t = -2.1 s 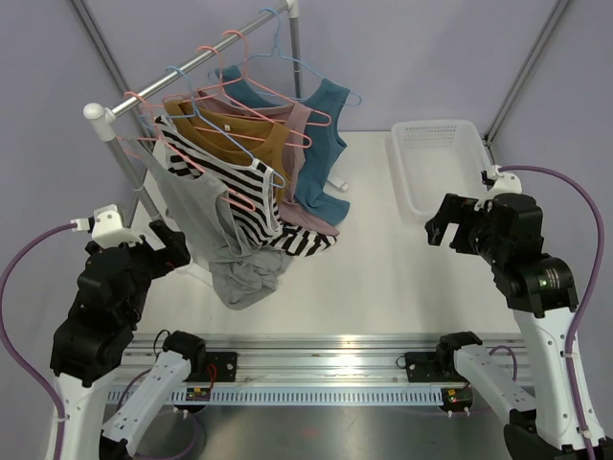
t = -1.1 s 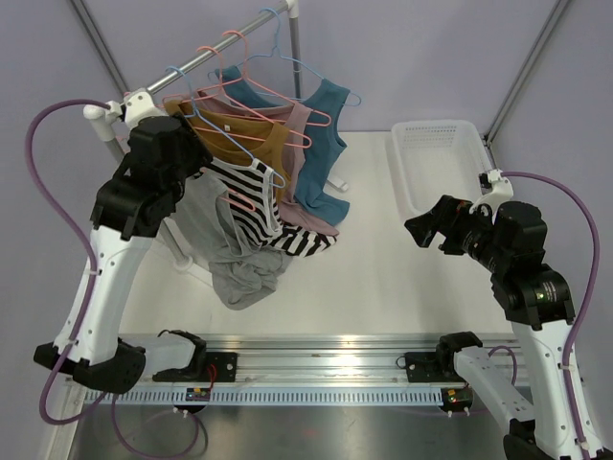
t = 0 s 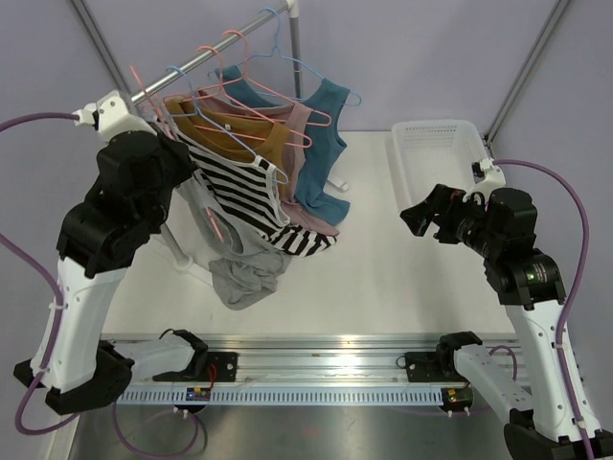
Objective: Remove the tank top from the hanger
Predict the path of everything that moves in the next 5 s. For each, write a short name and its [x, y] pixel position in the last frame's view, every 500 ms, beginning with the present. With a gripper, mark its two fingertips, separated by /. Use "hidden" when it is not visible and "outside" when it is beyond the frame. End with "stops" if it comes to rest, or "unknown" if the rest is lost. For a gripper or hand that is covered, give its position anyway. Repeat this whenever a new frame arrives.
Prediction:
grey tank top: [230, 241] [235, 261] [247, 277] [253, 281] [265, 274] [291, 259] [298, 262] [300, 266] [298, 275] [313, 276] [313, 281]
pink hanger: [176, 159] [200, 230] [241, 284] [254, 282] [260, 270] [272, 246] [285, 182] [287, 140] [292, 131] [297, 123] [236, 190]
robot's left gripper: [182, 146]/[182, 146] [201, 234]/[201, 234] [250, 294]/[250, 294] [266, 280]/[266, 280] [262, 277]/[262, 277] [262, 269]/[262, 269] [290, 195]/[290, 196] [297, 173]/[297, 173] [260, 173]/[260, 173] [303, 148]/[303, 148] [234, 215]/[234, 215]
robot's right gripper: [403, 212]/[434, 217] [369, 206]/[387, 201] [285, 261]/[297, 245] [282, 253]/[297, 240] [311, 235]/[311, 235] [379, 163]/[379, 163] [380, 179]/[380, 179] [392, 189]/[392, 189] [370, 228]/[370, 228] [397, 207]/[397, 207] [357, 235]/[386, 228]

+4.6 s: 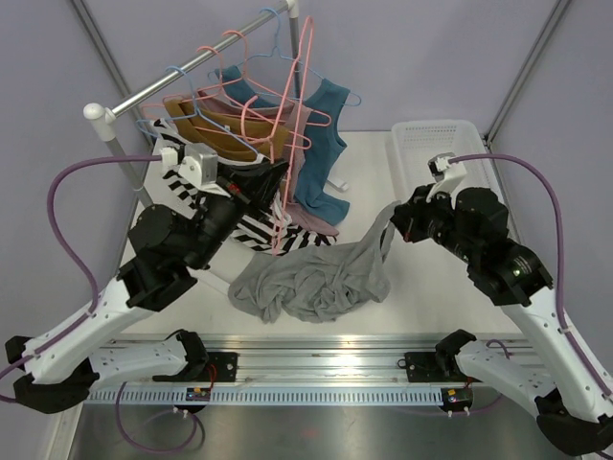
grey tank top: [316, 278] [312, 283] [312, 283] [312, 283] [312, 283] [312, 283] [312, 283] [309, 283] [362, 214] [423, 145] [439, 150]
pink hanger: [284, 133] [217, 212] [180, 220] [181, 192] [178, 159] [169, 155] [172, 162] stops
robot's left gripper: [286, 161]/[286, 161] [221, 231]/[221, 231] [188, 238]/[188, 238] [207, 183]/[207, 183] [170, 146]/[170, 146] [174, 160]/[174, 160] [163, 171]/[192, 154] [127, 194]/[167, 182] [128, 193]/[170, 189] [148, 160]/[189, 158] [176, 134]/[215, 128]
robot's right gripper: [388, 211]/[388, 211] [359, 232]/[389, 225] [358, 230]/[390, 225] [358, 227]/[389, 221] [359, 225]/[390, 218] [327, 250]/[355, 238] [311, 288]/[338, 272] [330, 286]/[330, 286] [365, 191]/[365, 191] [457, 89]/[457, 89] [463, 110]/[463, 110]

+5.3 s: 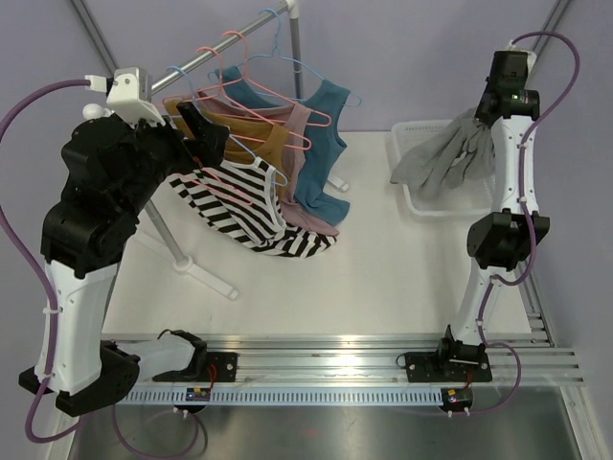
grey tank top: [450, 156] [471, 150] [432, 161] [431, 172] stops
black and white striped tank top: [239, 196] [239, 196] [239, 196] [239, 196] [242, 198] [250, 203] [251, 203] [251, 215] [262, 261] [272, 277] [279, 265]
brown tank top: [238, 163] [238, 163] [238, 163] [238, 163] [239, 166] [243, 174] [242, 173] stops
blue hanger: [211, 136] [211, 136] [211, 136] [211, 136] [216, 136] [228, 134] [222, 130] [210, 151] [228, 213] [260, 245] [269, 247]
pink hanger: [255, 94] [255, 94] [255, 94] [255, 94] [258, 93] [268, 89] stops
robot's left gripper: [183, 131]/[226, 127] [184, 130]/[227, 126] [177, 124]/[221, 117] [193, 126]/[236, 118] [215, 131]/[237, 125] [228, 134]/[228, 134] [227, 117]/[227, 117] [216, 142]/[216, 142] [229, 225]/[230, 225] [258, 258]/[258, 258] [261, 259]/[262, 259]
robot's right gripper: [491, 117]/[491, 117] [488, 108]/[488, 108] [441, 117]/[472, 129] [410, 121]/[432, 133] [401, 151]/[421, 160] [401, 152]/[421, 160] [400, 152]/[418, 159] [394, 152]/[412, 159] [317, 206]/[334, 195] [293, 207]/[303, 201] [329, 188]/[329, 188]

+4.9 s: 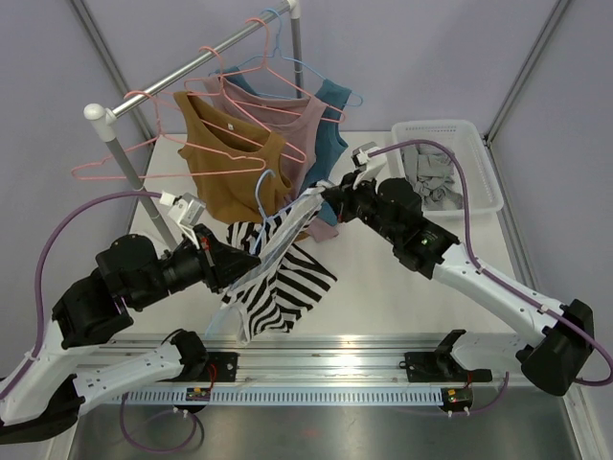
black and white striped tank top: [275, 268] [301, 250] [314, 252] [336, 253] [337, 263] [334, 266] [334, 266] [334, 266] [334, 267] [335, 268] [355, 237]
pink hanger: [165, 155] [164, 159] [166, 162] [163, 161] [164, 161] [169, 161] [170, 163] [173, 163] [174, 164] [165, 166] [168, 165]
blue hanger: [266, 247] [289, 223] [317, 159] [307, 112] [211, 143] [194, 173] [203, 138] [188, 133] [198, 146] stops
robot's left gripper: [261, 259]/[261, 259] [279, 253]/[279, 253] [304, 210]/[304, 210] [313, 141]/[313, 141] [224, 173]/[224, 173] [200, 194]/[200, 194] [212, 141]/[212, 141] [198, 144]/[198, 144] [198, 156]/[211, 147] [165, 169]/[200, 147] [149, 180]/[186, 168]
robot's right gripper: [325, 190]/[325, 190] [355, 172]/[355, 172] [377, 167]/[377, 167] [376, 181]/[376, 181] [352, 227]/[381, 223] [354, 222]/[385, 220] [351, 211]/[382, 210] [346, 218]/[376, 215] [324, 253]/[354, 245] [341, 264]/[342, 263] [363, 215]/[363, 215]

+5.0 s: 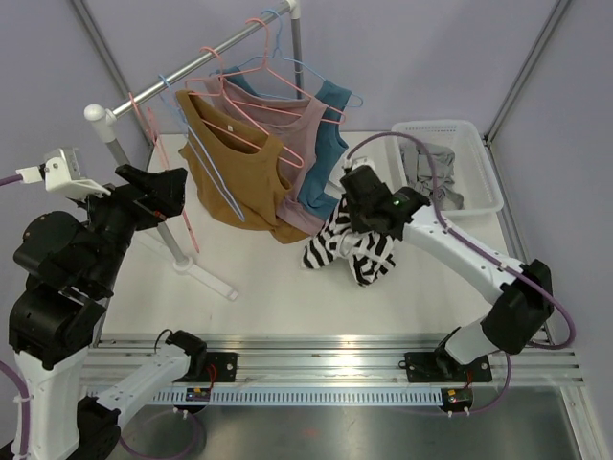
black and white striped tank top: [351, 241] [427, 152] [442, 165] [448, 174] [453, 172] stops
brown tank top: [238, 172] [238, 172] [238, 172] [238, 172] [238, 172] [240, 175] [245, 180] [247, 179] [248, 192] [259, 239] [273, 264]
pink hanger: [235, 115] [235, 115] [235, 115] [235, 115] [235, 115] [235, 115] [239, 112] [231, 105] [210, 122] [239, 184] [268, 235]
robot's left gripper: [149, 180]/[185, 167] [160, 179]/[196, 170] [182, 137]/[221, 128] [207, 132]/[251, 123] [223, 121]/[263, 112] [232, 112]/[249, 107] [237, 109]/[237, 109] [232, 99]/[232, 99] [217, 110]/[217, 110] [253, 196]/[253, 196] [278, 237]/[278, 237]
robot's right gripper: [360, 223]/[360, 222] [444, 132]/[444, 132] [446, 134]/[465, 138] [439, 131]/[472, 144] [398, 166]/[421, 174] [384, 188]/[404, 193] [374, 193]/[394, 196] [375, 192]/[395, 194] [374, 190]/[395, 192] [371, 189]/[384, 182] [313, 205]/[328, 197]

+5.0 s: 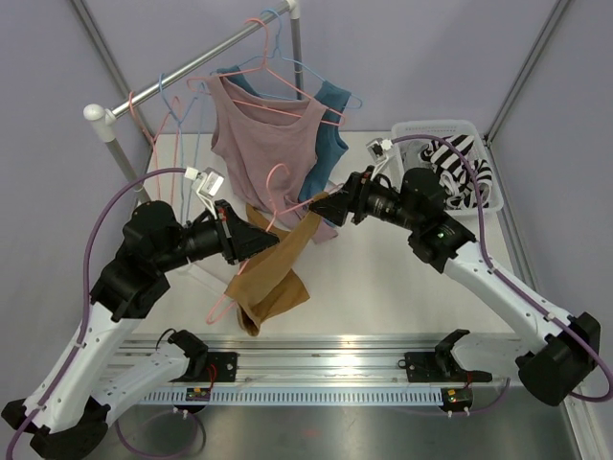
brown tank top: [274, 266] [278, 261] [290, 255] [301, 261] [330, 266] [343, 271] stops
blue hanger: [187, 146] [186, 147] [189, 148] [193, 148] [197, 145] [197, 142] [195, 137] [195, 134] [195, 135] [193, 137] [173, 142]
pink hanger: [271, 240] [269, 237] [274, 228] [285, 163] [294, 135] [253, 150] [244, 148] [253, 130] [247, 111] [230, 111] [228, 119]
robot's left gripper: [279, 237]/[279, 237] [275, 233]/[275, 233] [273, 245]/[273, 245] [271, 198]/[271, 199] [309, 147]/[309, 147] [273, 164]/[273, 164] [253, 165]/[253, 165] [267, 119]/[268, 119] [249, 95]/[249, 95] [236, 109]/[237, 109] [238, 117]/[243, 110]
robot's right gripper: [311, 204]/[325, 197] [323, 198]/[325, 198] [368, 191]/[370, 191] [341, 206]/[342, 206] [363, 227]/[364, 226] [381, 226]/[383, 226] [359, 230]/[387, 229] [358, 230]/[387, 229] [358, 232]/[386, 229] [353, 234]/[380, 232] [339, 249]/[368, 244]

